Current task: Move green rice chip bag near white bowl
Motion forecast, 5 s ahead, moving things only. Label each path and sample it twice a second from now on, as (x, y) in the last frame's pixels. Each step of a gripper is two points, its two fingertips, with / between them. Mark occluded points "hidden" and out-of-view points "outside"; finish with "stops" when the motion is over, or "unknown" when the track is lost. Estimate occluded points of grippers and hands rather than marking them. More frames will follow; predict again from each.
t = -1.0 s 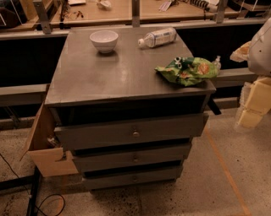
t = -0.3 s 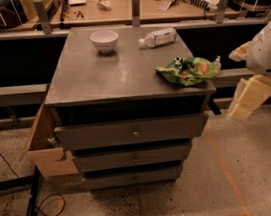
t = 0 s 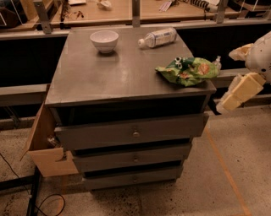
green rice chip bag: (188, 71) (188, 71) (188, 71) (186, 70) (178, 63) (168, 52) (157, 41) (141, 29) (126, 26) (119, 33) (116, 35)
robot gripper with yellow fingers: (219, 110)/(230, 55) (204, 91)/(225, 52) (194, 82)/(221, 54) (189, 79)/(203, 62) (182, 68)/(190, 57) (174, 52)/(179, 45) (166, 37)/(168, 32) (150, 24)/(152, 20) (134, 20)/(136, 17) (127, 26)/(129, 23) (123, 28)/(125, 24)

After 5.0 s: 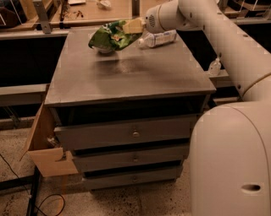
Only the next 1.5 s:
green rice chip bag: (116, 35) (123, 50) (127, 54) (127, 54)
robot gripper with yellow fingers: (123, 28)/(125, 24) (124, 29)/(132, 24) (125, 32)/(139, 24) (143, 43)/(157, 35)

